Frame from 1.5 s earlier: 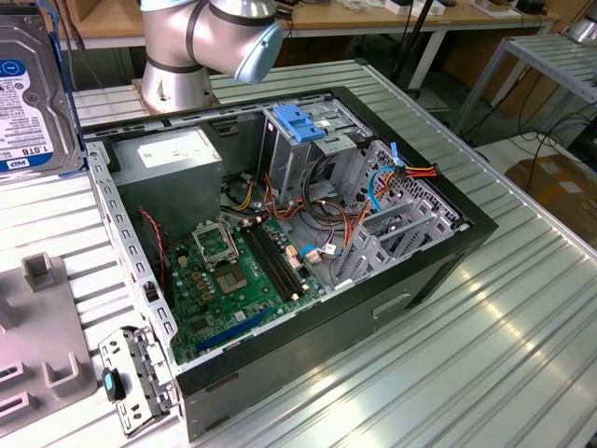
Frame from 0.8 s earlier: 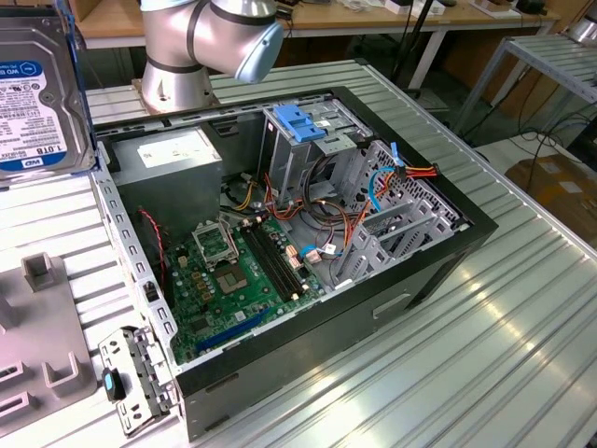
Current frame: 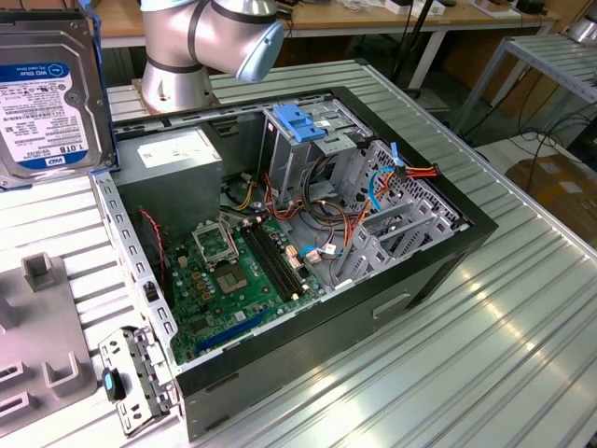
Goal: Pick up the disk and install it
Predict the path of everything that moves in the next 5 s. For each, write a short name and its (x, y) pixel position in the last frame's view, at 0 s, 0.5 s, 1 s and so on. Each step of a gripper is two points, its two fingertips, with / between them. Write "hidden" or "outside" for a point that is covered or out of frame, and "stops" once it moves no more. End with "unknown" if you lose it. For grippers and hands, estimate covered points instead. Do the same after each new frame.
hard disk in blue caddy: (47, 101) (51, 101) (55, 101) (59, 101) (63, 101) (70, 101) (76, 101) (82, 101) (89, 101) (94, 101) (99, 101)
gripper: outside outside outside outside/(2, 88) (3, 69)/(8, 88) (10, 69)/(15, 89) (16, 70)/(22, 89) (27, 70)/(33, 89) (39, 70)/(45, 89) (45, 70)/(52, 89) (52, 71)/(59, 89)

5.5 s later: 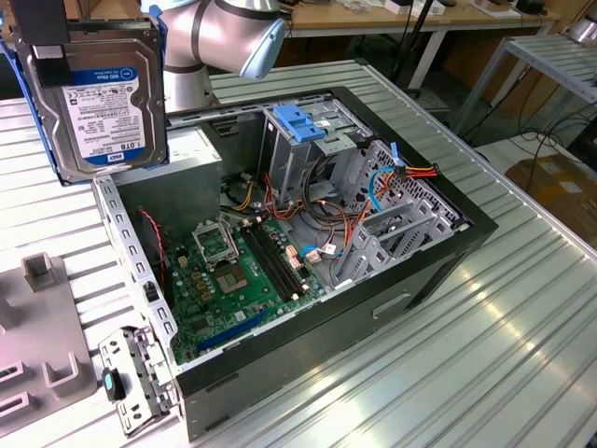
hard disk in blue caddy: (104, 101) (110, 100) (118, 100) (130, 99) (138, 98) (148, 97) (157, 96) (167, 95) (177, 94) (186, 94) (195, 93)
gripper: (58, 71)/(65, 89) (64, 71)/(72, 89) (74, 71)/(82, 88) (89, 69)/(97, 87) (97, 69)/(106, 86) (106, 68)/(115, 85) (119, 67)/(128, 84) (129, 67)/(139, 83) (141, 66)/(151, 82) (150, 65)/(161, 81) (163, 64)/(173, 80)

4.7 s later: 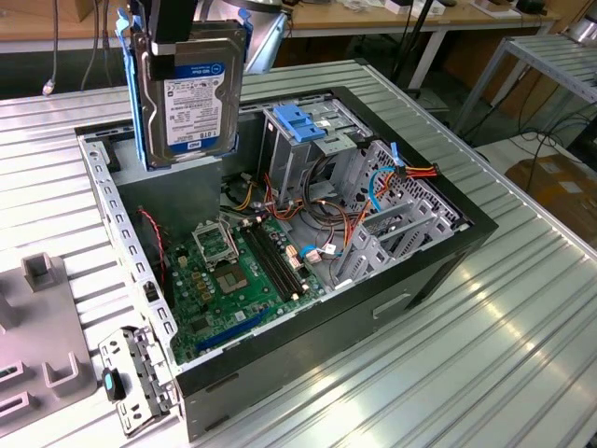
hard disk in blue caddy: (189, 93) (199, 93) (209, 92) (220, 92) (226, 92) (231, 92) (234, 92) (235, 94) (237, 97) (239, 99) (240, 101)
gripper: (156, 65)/(166, 81) (167, 64)/(178, 80) (176, 64)/(188, 80) (192, 65)/(203, 80) (203, 65)/(215, 80) (205, 65)/(216, 80) (205, 66)/(217, 81) (206, 67)/(218, 82) (208, 69)/(220, 84) (210, 71)/(222, 86) (212, 74)/(224, 89)

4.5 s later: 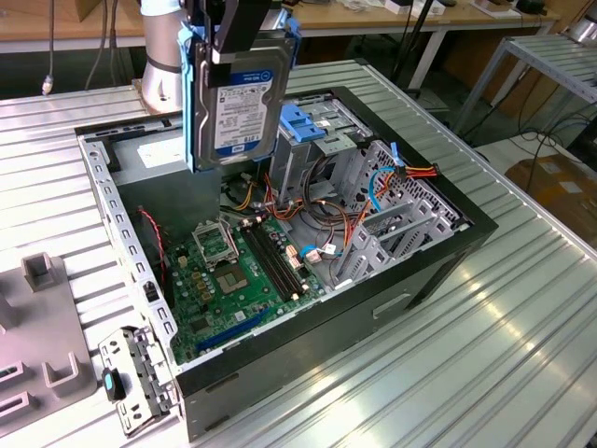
hard disk in blue caddy: (239, 99) (240, 101) (242, 103) (243, 106) (245, 108) (247, 111) (247, 112) (249, 114) (252, 119) (256, 124) (260, 129)
gripper: (210, 71)/(222, 86) (212, 74)/(224, 89) (213, 75)/(225, 91) (215, 77)/(227, 93) (216, 80)/(229, 96) (218, 82)/(231, 98) (219, 83)/(232, 99) (220, 85)/(233, 101) (223, 88)/(236, 105) (226, 92)/(240, 109) (231, 98)/(245, 116)

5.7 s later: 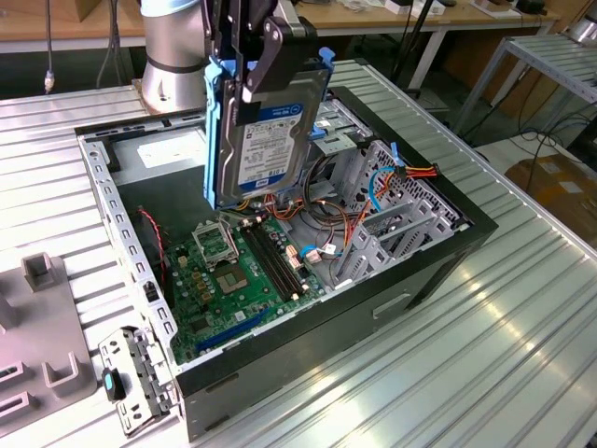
hard disk in blue caddy: (265, 135) (270, 141) (273, 145) (276, 148) (278, 151) (280, 153) (282, 155) (284, 158) (292, 158) (305, 156) (317, 155)
gripper: (236, 105)/(251, 123) (240, 110)/(255, 129) (245, 116)/(260, 135) (247, 119)/(263, 138) (248, 119)/(263, 139) (248, 120)/(263, 139) (249, 121)/(265, 141) (255, 128)/(270, 148) (261, 131)/(277, 151) (275, 130)/(291, 149) (294, 126)/(310, 145)

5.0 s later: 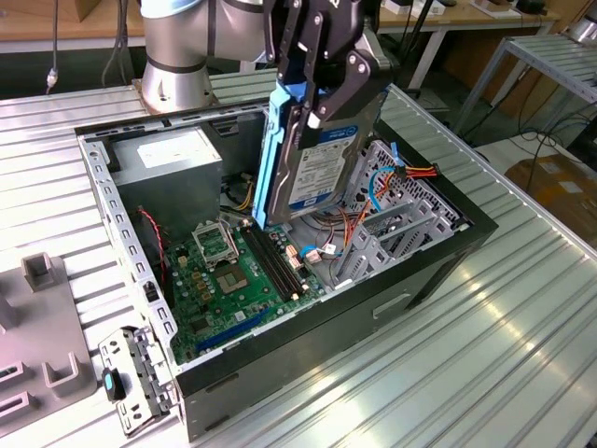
hard disk in blue caddy: (317, 155) (328, 153) (339, 151) (345, 149) (346, 149) (347, 149) (347, 150) (349, 151) (357, 154) (371, 160) (391, 167)
gripper: (294, 126)/(310, 145) (311, 122)/(328, 141) (324, 120)/(341, 138) (324, 120)/(341, 138) (325, 120)/(342, 138) (325, 121)/(342, 138) (326, 121)/(342, 138) (326, 121)/(343, 139) (332, 126)/(349, 144) (350, 127)/(367, 145) (373, 137)/(391, 155)

